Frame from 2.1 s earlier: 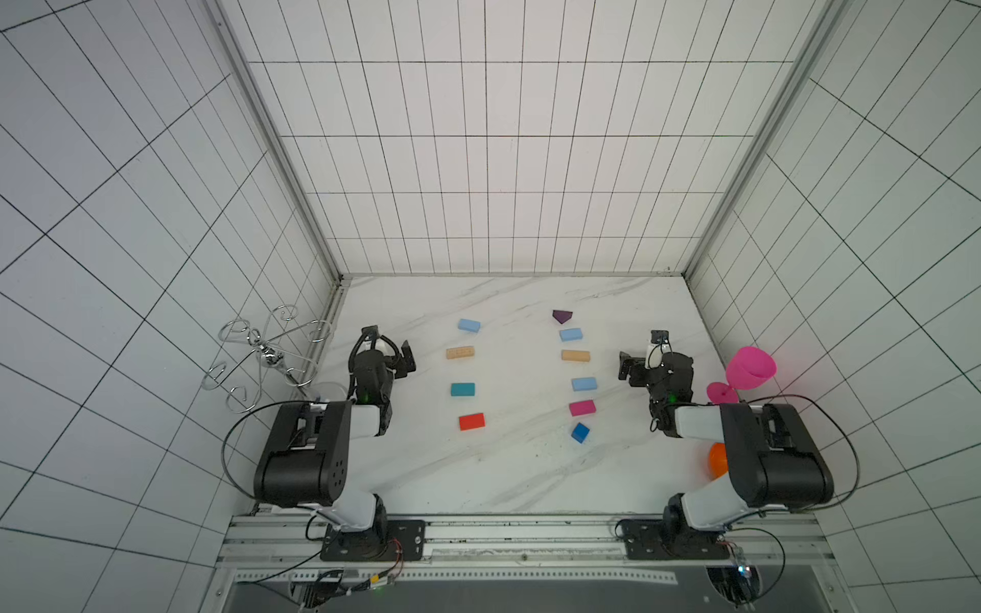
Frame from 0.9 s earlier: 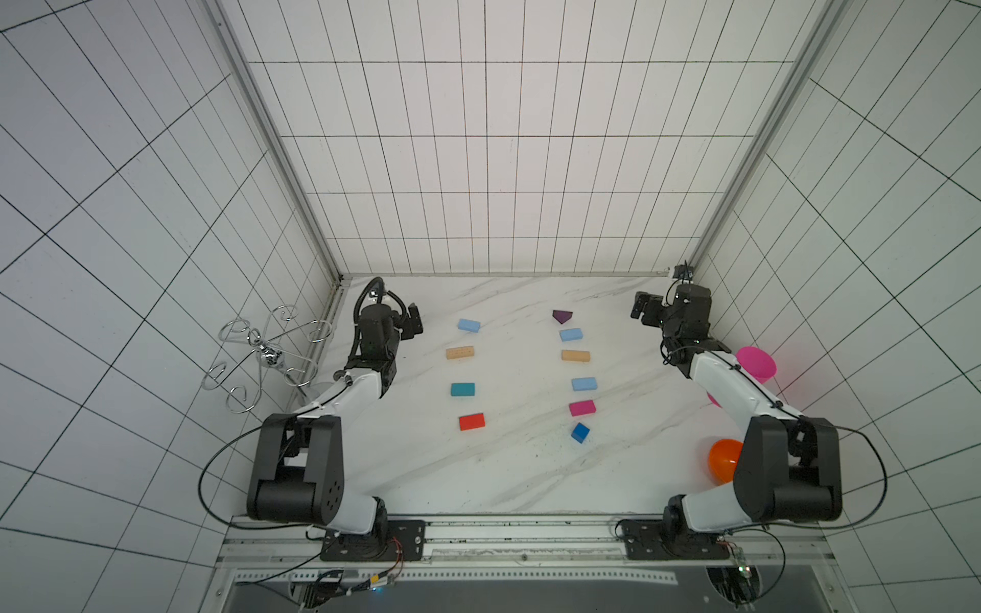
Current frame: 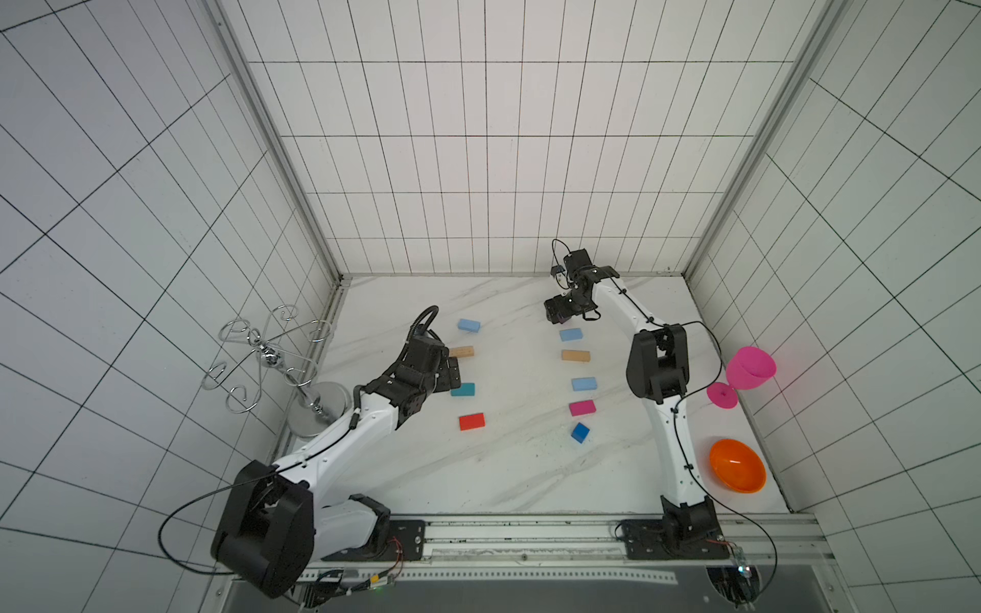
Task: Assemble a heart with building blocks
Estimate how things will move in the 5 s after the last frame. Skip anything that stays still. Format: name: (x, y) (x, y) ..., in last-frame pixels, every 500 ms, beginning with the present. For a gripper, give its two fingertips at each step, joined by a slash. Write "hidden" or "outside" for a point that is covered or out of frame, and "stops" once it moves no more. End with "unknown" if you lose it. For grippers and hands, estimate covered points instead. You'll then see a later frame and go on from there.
robot's left gripper: (416, 372)/(453, 366) (414, 373)/(452, 367) (412, 375)/(450, 369) (410, 375)/(448, 368) (410, 375)/(448, 368) (408, 380)/(446, 373) (408, 380)/(446, 373) (408, 381)/(445, 374) (408, 382)/(446, 374) (413, 373)/(451, 366) (453, 315)/(487, 317)
robot's right gripper: (549, 317)/(576, 307) (554, 317)/(578, 310) (554, 313)/(575, 308) (558, 317)/(570, 314) (541, 320)/(551, 315) (513, 337)/(521, 327) (514, 343)/(523, 334) (512, 343)/(521, 334) (506, 348)/(527, 330) (510, 327)/(533, 309) (563, 341)/(595, 340)

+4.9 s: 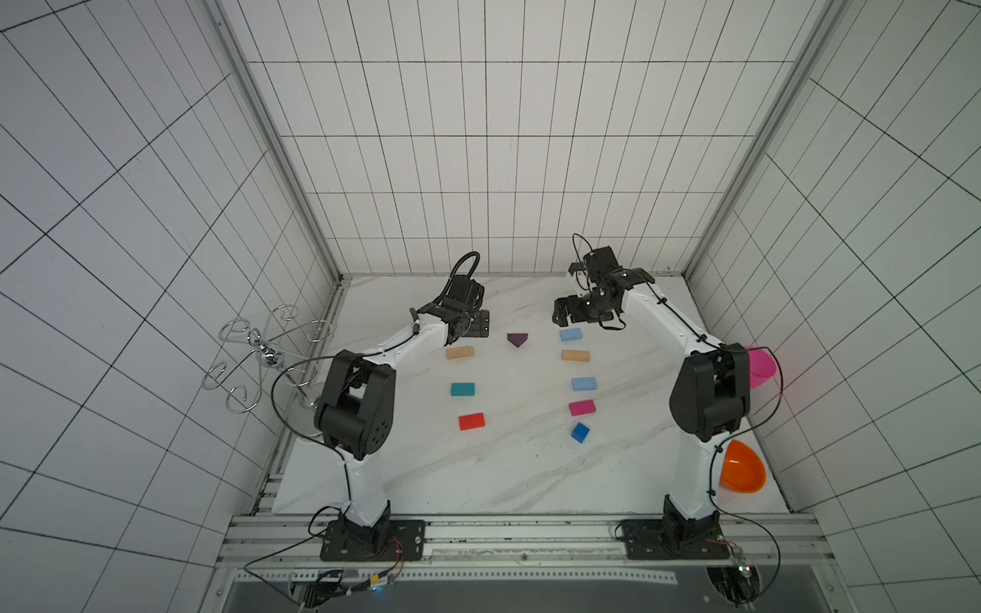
robot's left gripper: (447, 322)/(481, 323) (454, 314)/(484, 320) (452, 321)/(482, 326) (457, 323)/(483, 328) (464, 325)/(481, 328) (471, 332)/(488, 339) (479, 340)/(495, 348) (483, 344)/(499, 353) (486, 341)/(502, 350) (493, 346)/(508, 355) (498, 344)/(512, 353)
robot's right gripper: (553, 319)/(584, 316) (573, 339)/(606, 339) (577, 337)/(610, 339) (579, 337)/(607, 339) (581, 336)/(609, 338) (579, 340)/(611, 337) (560, 332)/(590, 325) (557, 341)/(587, 334) (563, 339)/(581, 334) (567, 341)/(586, 337) (579, 326)/(600, 323)

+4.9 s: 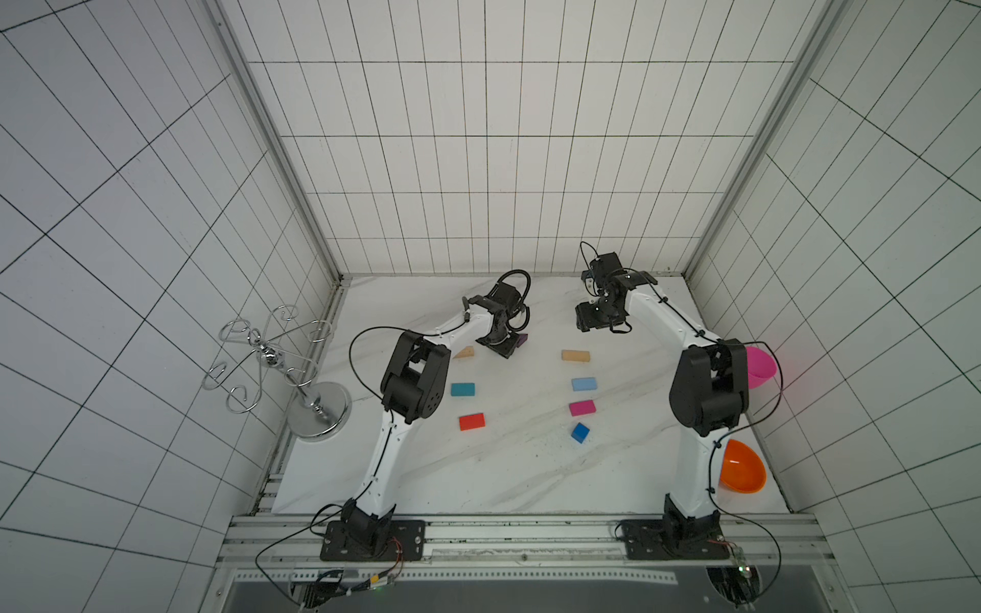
robot's left gripper: (497, 344)/(512, 353) (499, 344)/(513, 354) (501, 343)/(515, 352) (501, 342)/(515, 352) (501, 341)/(516, 351) (499, 339)/(519, 354) (490, 331)/(517, 348) (434, 331)/(468, 332) (433, 340)/(468, 339) stops
robot's right gripper: (579, 326)/(599, 322) (579, 332)/(599, 329) (580, 332)/(601, 329) (580, 335)/(600, 331) (581, 336)/(601, 333) (581, 335)/(601, 332) (580, 335)/(601, 331) (544, 356)/(560, 344) (537, 355)/(550, 342) (531, 358)/(544, 345) (528, 353)/(540, 340)

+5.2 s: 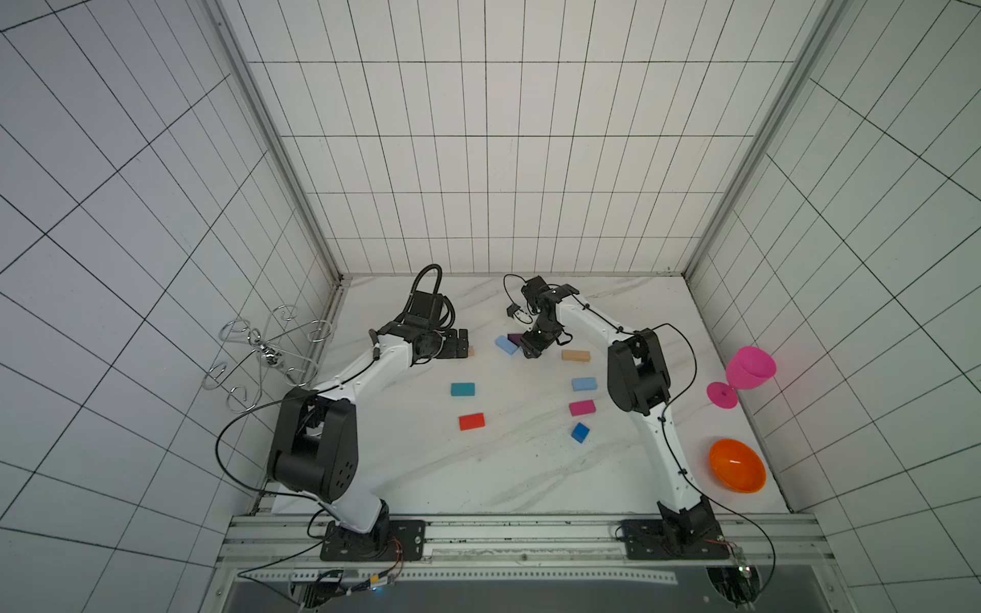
robot's left gripper: (433, 346)/(467, 345) (433, 346)/(467, 345) (433, 346)/(467, 345) (433, 347)/(467, 346) (433, 347)/(467, 346) (432, 342)/(467, 340) (440, 340)/(468, 348) (441, 347)/(465, 360) (444, 346)/(468, 359) (456, 349)/(470, 357) (459, 351)/(471, 357)
robot's right gripper: (527, 355)/(540, 343) (526, 355)/(538, 342) (526, 354)/(539, 342) (526, 353)/(539, 341) (522, 356)/(544, 337) (532, 338)/(556, 322) (573, 354)/(593, 334) (574, 358)/(591, 338) (573, 358)/(587, 341) (572, 363)/(582, 352) (573, 363)/(582, 355)

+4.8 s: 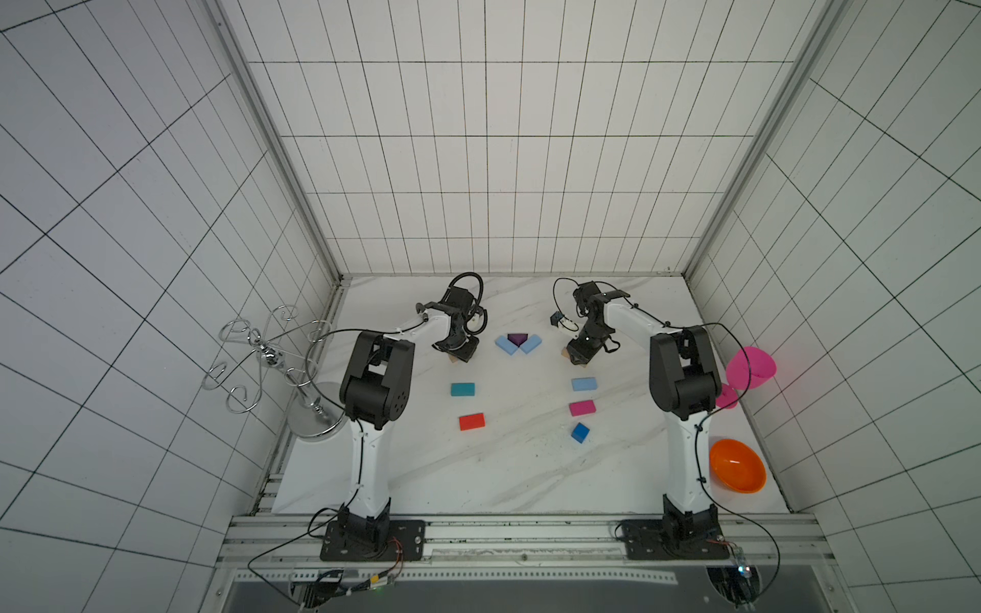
tan wooden block: (575, 356) (577, 355) (578, 354) (580, 354) (581, 354) (581, 354) (581, 356) (575, 345) (577, 339) stops
robot's right gripper: (573, 364)/(581, 355) (577, 362)/(587, 353) (582, 356)/(593, 350) (581, 343)/(594, 337) (587, 341)/(587, 341) (587, 347)/(587, 347) (580, 364)/(580, 364) (575, 351)/(576, 351) (579, 345)/(580, 344) (581, 332)/(582, 331) (576, 326)/(577, 326)

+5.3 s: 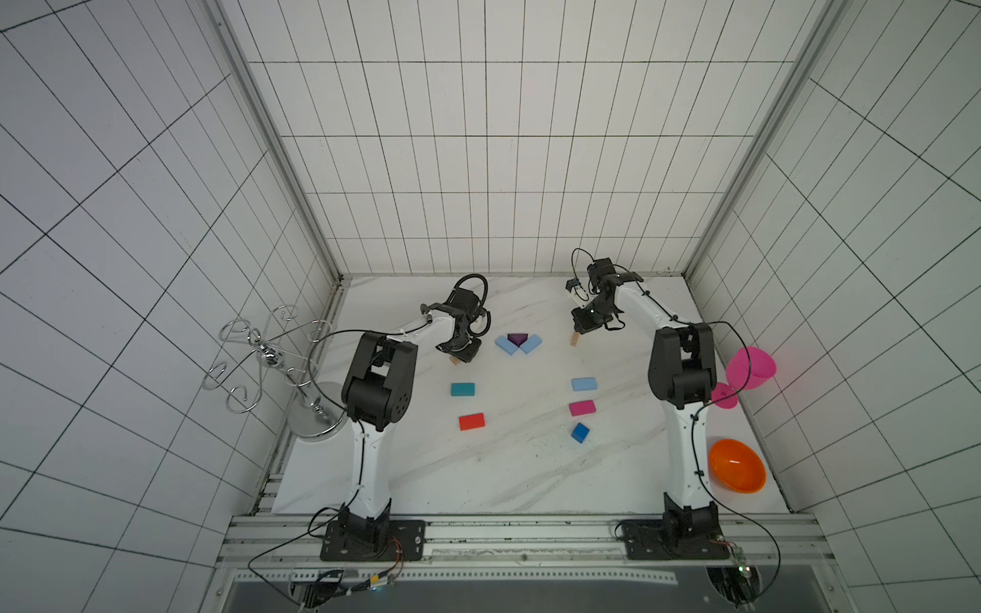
tan wooden block: (576, 334) (578, 336) (578, 336) (578, 336) (578, 336) (579, 337) (588, 348) (578, 348) (565, 352) (553, 357) (555, 352)
robot's left gripper: (460, 352)/(470, 357) (460, 351)/(470, 357) (461, 351)/(471, 357) (461, 351)/(471, 357) (461, 351)/(471, 357) (461, 351)/(471, 357) (461, 354)/(471, 360) (466, 360)/(471, 364) (465, 365)/(470, 369) (475, 365)/(481, 369) (481, 358)/(486, 363)
robot's right gripper: (576, 329)/(577, 329) (590, 345)/(590, 345) (584, 311)/(605, 310) (579, 332)/(598, 336) (576, 331)/(595, 336) (573, 339)/(584, 342) (584, 355)/(592, 355) (573, 350)/(581, 349) (562, 352)/(569, 349) (556, 364)/(561, 359) (556, 360)/(561, 355)

